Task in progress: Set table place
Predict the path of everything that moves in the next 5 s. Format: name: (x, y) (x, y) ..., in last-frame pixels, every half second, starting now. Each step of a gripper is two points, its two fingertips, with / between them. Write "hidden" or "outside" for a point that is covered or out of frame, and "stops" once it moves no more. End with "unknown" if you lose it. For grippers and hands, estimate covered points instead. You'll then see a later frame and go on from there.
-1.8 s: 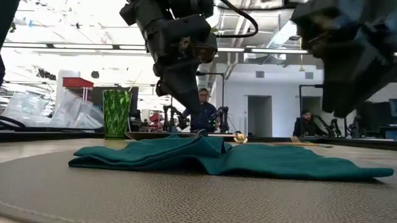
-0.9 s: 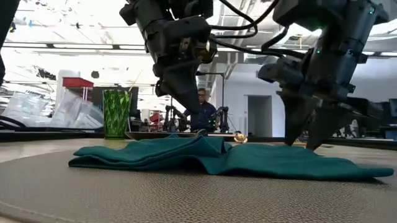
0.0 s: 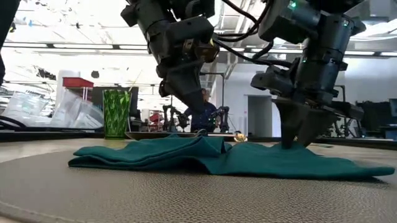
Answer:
dark green cloth napkin: (221, 159) (210, 157) (211, 151) (217, 140) (198, 143) (183, 142) (171, 144) (168, 145) (166, 146) stops
left gripper: (203, 114)/(198, 112) (202, 114)/(197, 112) (182, 98)/(178, 96) (180, 64)/(176, 62) (169, 56)/(166, 54) (166, 56)/(162, 54) (168, 49)/(164, 47) (170, 49)/(166, 47) (170, 47)/(166, 45) (172, 45)/(169, 43) outside
right gripper: (287, 149)/(298, 149) (280, 146)/(285, 146) (245, 126)/(250, 125) (216, 95)/(221, 95) (169, 101)/(175, 101) (158, 104)/(164, 105) (164, 107)/(170, 109) (165, 108)/(171, 111) (154, 103)/(164, 110) (157, 88)/(166, 104) (208, 82)/(215, 93)

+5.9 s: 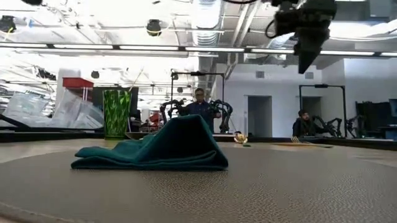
left gripper: outside outside outside (188, 17)/(180, 14) (199, 30)/(189, 32) (197, 71)/(180, 84) (179, 127)/(172, 124) (180, 142)/(175, 134) (146, 142)/(143, 136) (155, 127)/(148, 125) (173, 117)/(159, 120)
right gripper: (300, 72)/(303, 74) (314, 58)/(317, 60) (326, 47)/(330, 48) (332, 44)/(336, 45) (339, 42)/(343, 44) (340, 41)/(344, 42) (341, 41)/(345, 42) (344, 39)/(348, 40) (347, 33)/(350, 34) (348, 32)/(351, 33) (350, 31)/(353, 32)

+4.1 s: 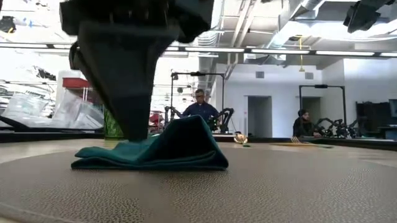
dark green cloth napkin: (164, 147) (164, 147) (164, 148) (164, 149) (164, 149) (164, 148) (160, 151) (139, 151) (130, 146) (119, 145) (119, 145)
round brown leather placemat: (202, 185) (202, 185) (202, 185) (202, 185) (202, 185) (202, 185) (202, 185) (194, 185) (188, 185) stops
left gripper: (138, 142)/(135, 136) (159, 123)/(151, 122) (176, 119)/(160, 122) (191, 124)/(163, 132) (202, 129)/(166, 140) (201, 131)/(171, 137) (196, 152)/(179, 146) (162, 153)/(158, 142) (128, 135)/(130, 126) (99, 133)/(103, 125) outside
right gripper: (347, 32)/(351, 33) (348, 32)/(352, 33) (350, 30)/(354, 31) (355, 27)/(359, 28) (358, 24)/(362, 25) (358, 24)/(362, 25) (358, 19)/(363, 21) (358, 8)/(363, 11) (360, 5)/(365, 7) (362, 6)/(367, 9) (364, 8)/(369, 10)

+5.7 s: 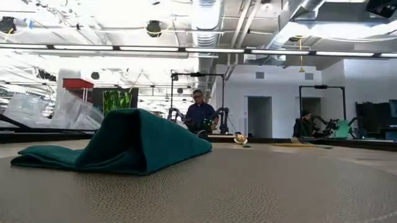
left gripper: outside (117, 50)/(81, 67) (182, 53)/(166, 62) (102, 33)/(89, 33) outside outside outside (182, 111)/(159, 120) (215, 120)/(193, 128) outside outside
right gripper: (366, 10)/(371, 12) (365, 8)/(370, 11) (362, 7)/(367, 9) (357, 2)/(362, 4) (301, 9)/(308, 12) (259, 37)/(265, 40) (240, 50)/(245, 52) (254, 33)/(260, 36) (270, 27)/(275, 30) (272, 30)/(277, 33) (271, 34)/(276, 37)

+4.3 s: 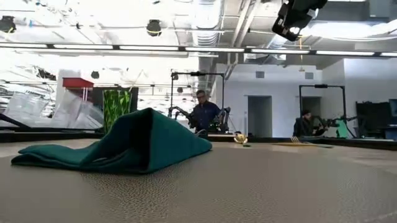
dark green cloth napkin: (123, 146) (123, 146) (123, 146) (123, 146) (123, 146) (123, 146) (123, 146) (123, 146) (122, 146) (114, 145) (101, 141)
left gripper: outside outside (56, 102)/(48, 107) (83, 123)/(76, 124) (109, 145)/(103, 141) (124, 146)/(117, 141) (118, 145)/(111, 139) (112, 150)/(107, 144) (104, 158)/(99, 151) (90, 158)/(87, 149) (88, 147)/(81, 137)
right gripper: (272, 30)/(277, 32) (270, 32)/(275, 34) (272, 38)/(277, 40) (273, 38)/(278, 40) (273, 38)/(278, 40) (274, 39)/(279, 41) (276, 40)/(281, 42) (278, 40)/(283, 43) (278, 40)/(283, 43) (281, 41)/(286, 44) (287, 42)/(292, 44)

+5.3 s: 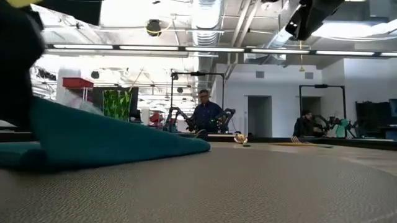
dark green cloth napkin: (84, 140) (74, 144) (72, 144) (72, 144) (72, 144) (75, 144) (83, 143) (92, 143) (98, 143) (104, 142) (109, 142)
round brown leather placemat: (185, 186) (185, 186) (185, 186) (185, 186) (186, 186) (186, 183) (184, 179) (181, 175) (185, 175) (193, 178) (202, 182)
left gripper: (41, 140)/(36, 129) (17, 134)/(18, 126) (15, 135)/(17, 127) (18, 135)/(20, 127) (24, 135)/(26, 128) (30, 136)/(33, 128) (36, 136)/(38, 129) (41, 137)/(44, 129) outside outside outside
right gripper: (298, 38)/(303, 40) (302, 26)/(308, 28) (257, 46)/(265, 49) (214, 73)/(223, 76) (187, 96)/(195, 99) (172, 113)/(181, 117) (170, 123)/(181, 129) (168, 133)/(181, 140) (173, 138)/(185, 145) (182, 140)/(194, 146) (191, 142)/(202, 147)

